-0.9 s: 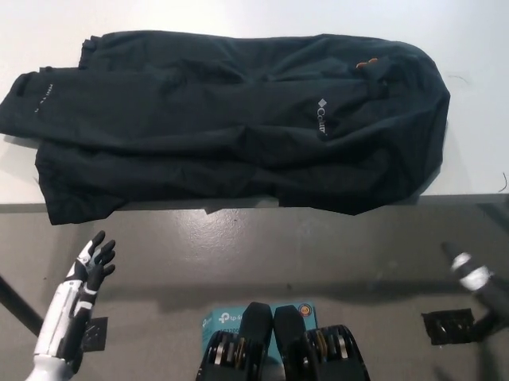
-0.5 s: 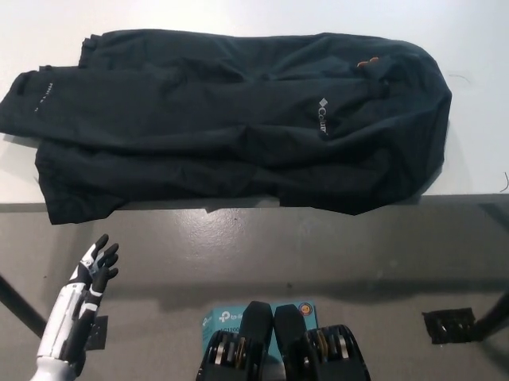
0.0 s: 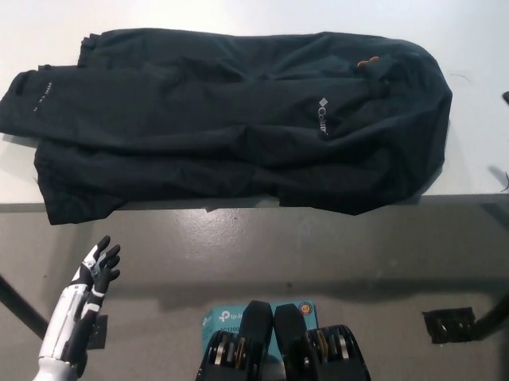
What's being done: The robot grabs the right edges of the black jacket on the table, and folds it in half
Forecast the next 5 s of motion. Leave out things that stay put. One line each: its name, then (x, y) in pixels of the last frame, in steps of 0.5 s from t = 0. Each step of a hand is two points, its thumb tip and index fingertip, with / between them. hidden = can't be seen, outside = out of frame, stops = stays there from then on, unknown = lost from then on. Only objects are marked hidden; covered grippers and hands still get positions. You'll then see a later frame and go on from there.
black jacket: (235, 121) (235, 121) (235, 121) (235, 121) (235, 121) (230, 121) (219, 122) (210, 123) (211, 122) (235, 118) (265, 112)
left robot hand: (118, 272)/(108, 237) (123, 271)/(115, 236) (123, 269)/(116, 235) (123, 266)/(116, 232) (122, 263)/(116, 228) (122, 259)/(115, 224) (121, 254)/(113, 218) (118, 252)/(111, 217) (118, 245)/(110, 212) (118, 245)/(109, 210) (115, 242)/(108, 209)
right robot hand: (503, 95)/(507, 110) (453, 91)/(452, 112) (444, 105)/(444, 127) (438, 112)/(438, 135) (426, 107)/(429, 129) (405, 103)/(410, 124) (384, 113)/(390, 127) (363, 123)/(376, 129) (356, 115)/(369, 118) (415, 74)/(423, 70) (469, 20)/(475, 17)

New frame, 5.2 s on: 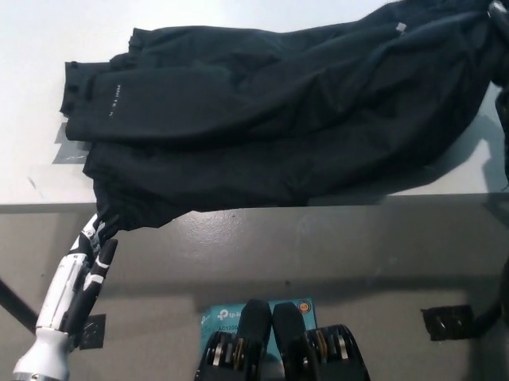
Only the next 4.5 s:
black jacket: (275, 110) (238, 101) (197, 105) (191, 113) (195, 119) stops
left robot hand: (114, 240)/(107, 208) (113, 238)/(108, 204) (129, 244)/(121, 206) (155, 259)/(146, 214) (158, 259)/(162, 214) (170, 261)/(178, 219) (188, 264)/(181, 221) (184, 256)/(178, 222) (159, 252)/(159, 226) (133, 256)/(130, 233)
right robot hand: (487, 2)/(493, 0) outside outside (83, 58)/(77, 27) (118, 131)/(101, 76) (100, 133)/(58, 62) outside (282, 86)/(274, 0) (321, 150)/(328, 75) (387, 256)/(416, 200)

